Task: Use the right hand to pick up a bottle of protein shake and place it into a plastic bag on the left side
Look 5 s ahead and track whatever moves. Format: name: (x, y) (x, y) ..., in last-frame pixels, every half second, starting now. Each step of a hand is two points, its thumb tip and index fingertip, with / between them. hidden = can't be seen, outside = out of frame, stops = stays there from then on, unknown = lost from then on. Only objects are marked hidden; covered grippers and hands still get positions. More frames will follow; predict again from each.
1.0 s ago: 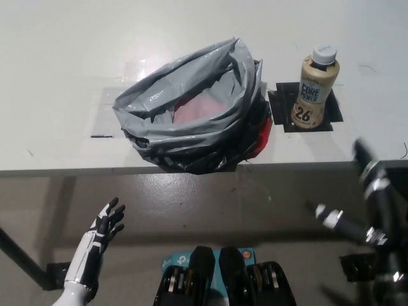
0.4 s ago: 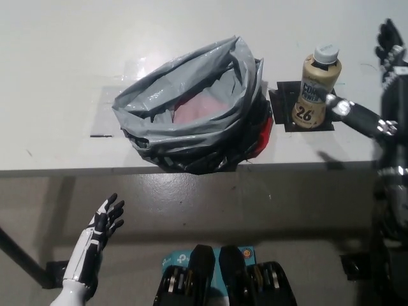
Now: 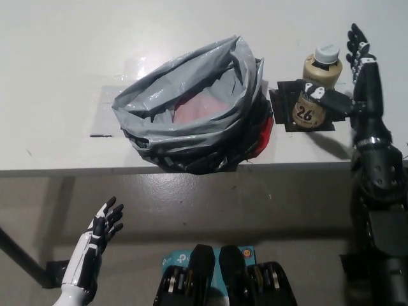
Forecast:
protein shake bottle: (316, 89) (316, 89) (316, 84) (312, 76) (312, 52) (301, 1) hidden (150, 19) (164, 69) (178, 102) (182, 103)
left hand: (101, 218)/(114, 198) (101, 217)/(115, 198) (102, 213)/(116, 193) (101, 216)/(116, 195) (99, 215)/(114, 195) (98, 216)/(113, 196) (99, 217)/(114, 197) (103, 216)/(117, 194) (105, 211)/(118, 189) (105, 208)/(117, 186) (103, 202)/(114, 180)
right hand: (298, 83)/(354, 25) (302, 82)/(355, 32) (296, 82)/(343, 45) (291, 93)/(327, 81) (291, 63)/(326, 56) (254, 4)/(290, 0) (174, 8)/(194, 0) (162, 42)/(167, 7) (171, 83)/(162, 34) (171, 99)/(153, 45) outside

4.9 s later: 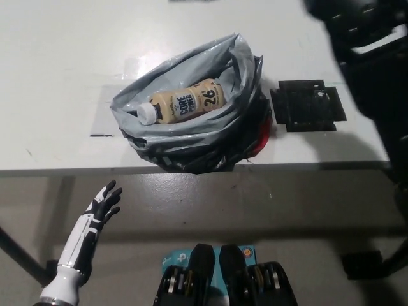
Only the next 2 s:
right hand: outside (254, 38)/(321, 23) (296, 217)/(333, 138) (290, 238)/(311, 181) (282, 242)/(303, 188)

